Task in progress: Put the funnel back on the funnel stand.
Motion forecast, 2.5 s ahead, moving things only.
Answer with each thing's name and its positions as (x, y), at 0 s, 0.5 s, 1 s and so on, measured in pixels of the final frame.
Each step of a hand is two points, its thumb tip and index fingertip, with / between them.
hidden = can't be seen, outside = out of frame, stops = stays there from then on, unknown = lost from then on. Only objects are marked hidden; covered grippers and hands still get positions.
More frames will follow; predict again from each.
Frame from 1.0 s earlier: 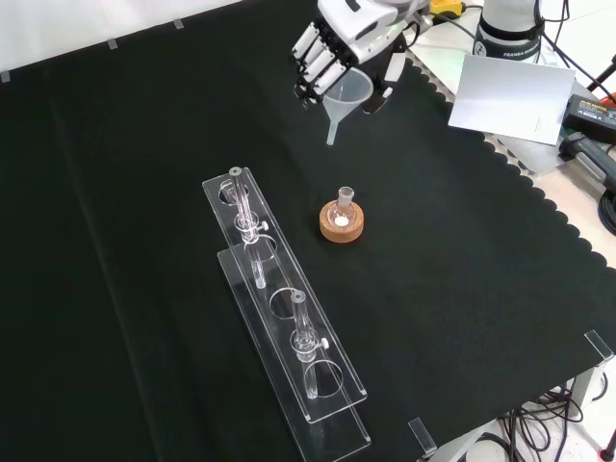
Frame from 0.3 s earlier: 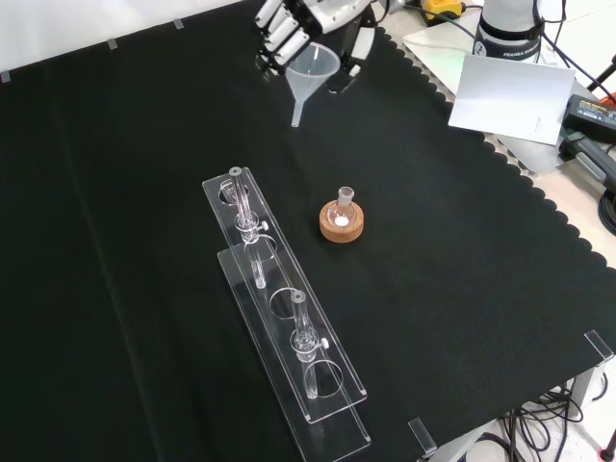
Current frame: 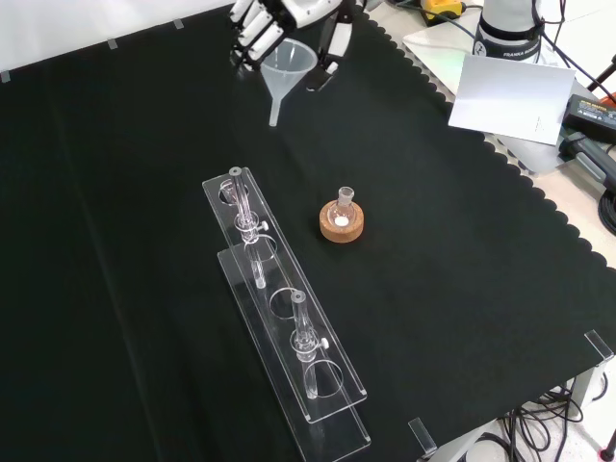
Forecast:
translucent plastic funnel: (286, 72) (264, 85) (248, 124) (242, 142) (236, 160) (232, 180)
white five-fingered robot hand: (311, 89)/(243, 74) (290, 103)/(219, 91) (275, 141)/(203, 137) (268, 156)/(197, 153) (267, 168)/(193, 167) (275, 177)/(191, 179)

